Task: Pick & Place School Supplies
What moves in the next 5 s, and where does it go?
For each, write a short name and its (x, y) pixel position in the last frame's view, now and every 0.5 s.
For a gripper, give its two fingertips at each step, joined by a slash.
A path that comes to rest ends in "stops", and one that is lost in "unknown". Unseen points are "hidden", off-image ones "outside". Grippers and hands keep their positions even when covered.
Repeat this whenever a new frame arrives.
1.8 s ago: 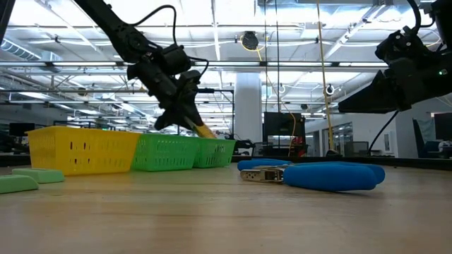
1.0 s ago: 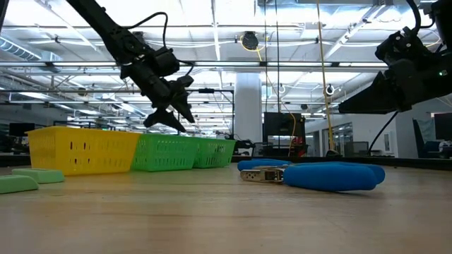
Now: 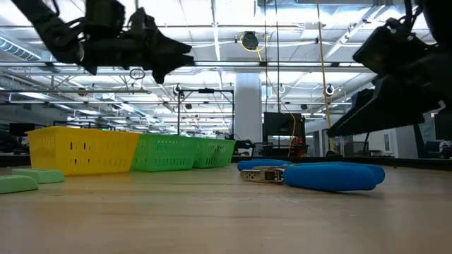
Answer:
robot's left gripper: (194, 57)/(192, 48) (192, 50)/(189, 39) (192, 52)/(189, 37) (192, 51)/(189, 38) (192, 53)/(192, 43) stops
robot's right gripper: (330, 140)/(323, 141) (329, 178)/(325, 174) (342, 183)/(333, 181) (316, 152)/(312, 149) (304, 161)/(306, 160) (309, 171)/(310, 168) (311, 173)/(311, 169) (318, 181)/(318, 179) (309, 172)/(310, 169) (310, 188)/(311, 183) (309, 185)/(309, 181)

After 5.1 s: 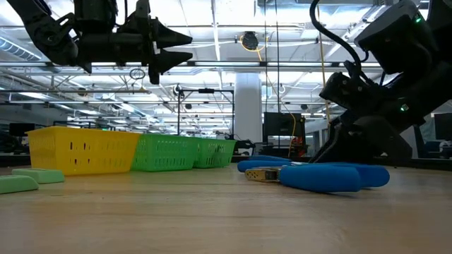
blue-handled metal tool: (273, 165) (270, 104) (270, 68) (268, 59) (268, 59) (269, 60) (270, 61) (234, 75) (187, 92) (150, 107) hidden
robot's left gripper: (193, 54)/(193, 40) (194, 49)/(194, 37) (199, 45)/(197, 37) (234, 64)/(235, 59) (250, 53)/(251, 47) (250, 54)/(251, 49) (250, 51)/(251, 50) (237, 53)/(238, 53) (175, 66)/(174, 65) (133, 101)/(131, 100) (132, 114)/(131, 113)
robot's right gripper: (306, 182)/(306, 178) (289, 114)/(290, 111) (287, 75)/(289, 75) (286, 68)/(287, 70) (287, 71)/(288, 73) (287, 71)/(288, 73) (287, 71)/(288, 72) (290, 64)/(291, 67) (302, 50)/(301, 55) (303, 53)/(302, 57) (300, 55)/(300, 59)

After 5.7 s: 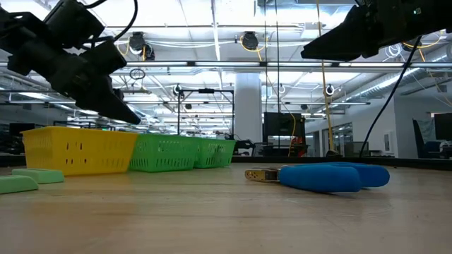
blue-handled hole punch: (314, 170) (314, 170) (314, 170) (315, 170) (316, 171) (319, 171) (300, 126) (287, 87) (286, 78) (287, 75) (288, 73)
robot's left gripper: (141, 121)/(137, 118) (158, 97)/(159, 93) (172, 52)/(175, 46) (173, 47)/(177, 38) (182, 72)/(190, 59) (186, 69)/(193, 56) (186, 68)/(193, 55) (189, 65)/(194, 43) (209, 76)/(216, 47) (256, 84)/(264, 53) (260, 80)/(267, 52)
robot's right gripper: (300, 55)/(300, 59) (302, 58)/(301, 63) (323, 131)/(320, 131) (345, 175)/(338, 172) (332, 189)/(326, 185) (330, 188)/(327, 186) (304, 136)/(303, 135) (296, 85)/(296, 84) (296, 80)/(296, 78) (299, 76)/(300, 74) (301, 75)/(301, 72)

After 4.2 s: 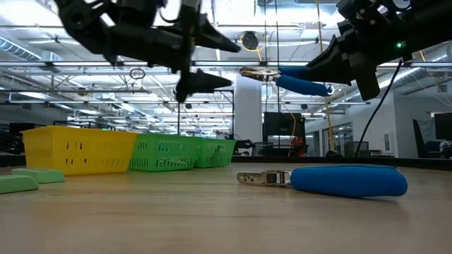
blue-handled hole punch: (286, 78) (288, 73) (288, 73) (288, 72) (288, 72) (288, 72) (288, 73) (285, 73) (211, 71) (186, 86) (174, 106)
robot's left gripper: (233, 81)/(241, 49) (260, 82)/(268, 51) (261, 79)/(267, 53) (261, 76)/(267, 53) (262, 75)/(267, 54) (262, 74)/(267, 55) (262, 72)/(265, 59) (261, 64)/(262, 60) (201, 55)/(202, 52) (148, 77)/(149, 75) (152, 104)/(154, 102)
robot's right gripper: (297, 80)/(298, 78) (301, 75)/(302, 73) stops

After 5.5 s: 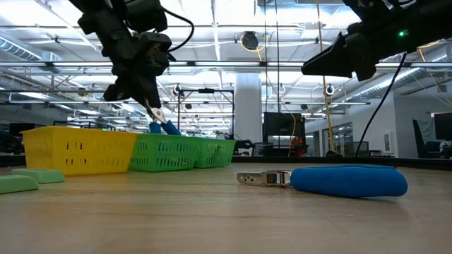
blue-handled hole punch: (323, 181) (323, 181) (323, 181) (323, 181) (323, 181) (323, 181) (323, 181) (330, 181) (341, 183) (341, 183) (336, 180)
robot's left gripper: (157, 111)/(159, 109) (150, 117)/(155, 113) (144, 121)/(156, 112) (145, 121)/(157, 111) (147, 102)/(158, 91) (170, 65)/(171, 50) (177, 58)/(170, 44) (177, 56)/(169, 40) stops
robot's right gripper: (299, 75)/(303, 71) (299, 75)/(303, 71) (299, 75)/(303, 71) (299, 74)/(303, 71) (298, 74)/(301, 71) (305, 86)/(302, 87) (316, 140)/(308, 136) (348, 171)/(331, 166) (372, 186)/(348, 180) (344, 204)/(325, 196) (339, 204)/(331, 200)

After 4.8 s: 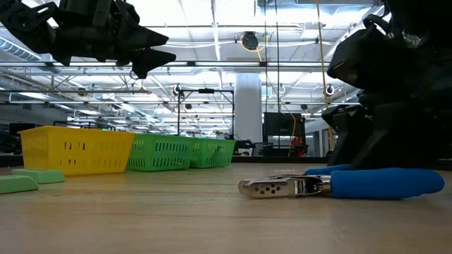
blue-handled hole punch: (341, 183) (329, 177) (289, 136) (264, 97) (263, 87) (262, 88) (256, 93) (251, 93) (251, 82) stops
robot's left gripper: (176, 56)/(169, 40) (176, 56)/(169, 39) (177, 55)/(172, 32) (181, 66)/(182, 44) (182, 66)/(184, 44) (182, 70)/(184, 47) (182, 70)/(184, 47) (190, 87)/(197, 65) (230, 88)/(237, 64) (238, 85)/(244, 63) (240, 78)/(242, 72)
robot's right gripper: (342, 205)/(328, 198) (332, 194)/(327, 192) (286, 138)/(284, 137) (276, 92)/(276, 90) (276, 91)/(276, 89) (276, 91)/(276, 89) (269, 94)/(270, 92) (264, 96)/(265, 94) (264, 87)/(265, 86) stops

